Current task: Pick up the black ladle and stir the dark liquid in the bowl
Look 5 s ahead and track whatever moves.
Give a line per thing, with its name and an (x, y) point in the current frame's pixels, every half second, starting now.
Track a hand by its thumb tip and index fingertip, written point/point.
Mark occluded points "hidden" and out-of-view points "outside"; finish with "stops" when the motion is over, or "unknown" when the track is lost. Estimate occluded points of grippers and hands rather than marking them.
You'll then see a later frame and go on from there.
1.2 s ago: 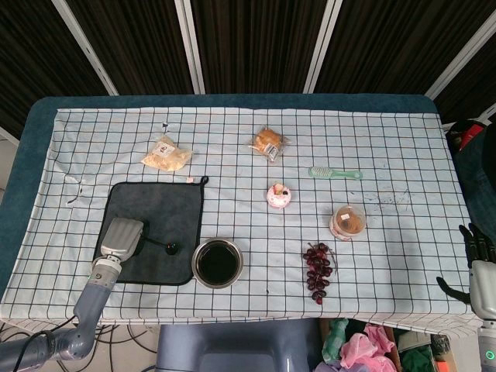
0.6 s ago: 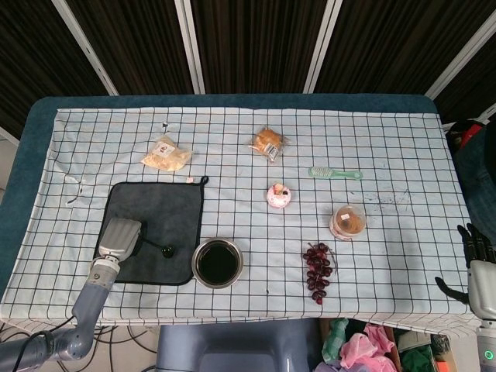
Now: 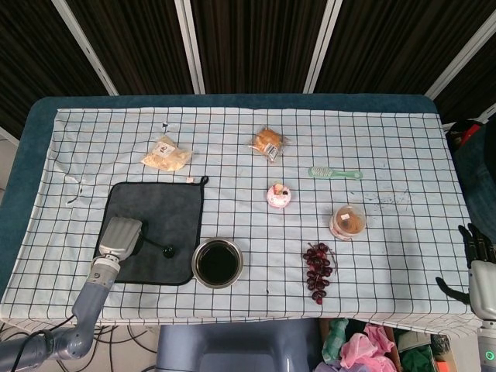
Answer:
black ladle: (155, 245) (163, 237) (174, 226) (212, 243) (219, 249) (220, 251) hidden hidden hidden (213, 256) (223, 253)
left robot hand: (142, 238)/(143, 230) (150, 228)/(152, 221) (160, 215)/(164, 208) (215, 231)/(222, 220) (228, 242)/(234, 232) (230, 244)/(235, 234) (237, 248)/(243, 238) (240, 257)/(247, 247) (234, 262)/(241, 254) (222, 248)/(227, 239) (239, 249)/(245, 240)
right robot hand: (437, 278)/(460, 226) (438, 278)/(462, 226) (439, 277)/(464, 226) (442, 277)/(467, 225) (443, 276)/(470, 224) (442, 276)/(469, 224) (442, 276)/(469, 224) (442, 276)/(469, 224) (441, 276)/(468, 224) (439, 276)/(465, 224) (439, 277)/(464, 225)

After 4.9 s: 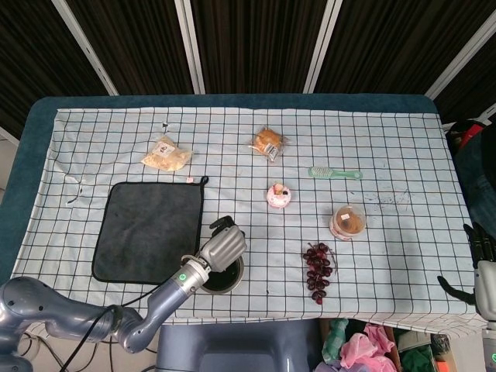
black ladle: (223, 253) hidden hidden (214, 253) hidden hidden (212, 258) hidden hidden hidden hidden
left robot hand: (236, 246)/(243, 236) (247, 261)/(254, 253) (222, 259)/(227, 250) (228, 246)/(235, 237) (246, 256)/(254, 248) (238, 266)/(245, 257) (223, 251)/(230, 242) (244, 253)/(252, 243) (249, 262)/(256, 253) (240, 247)/(238, 240) (230, 229)/(218, 216)

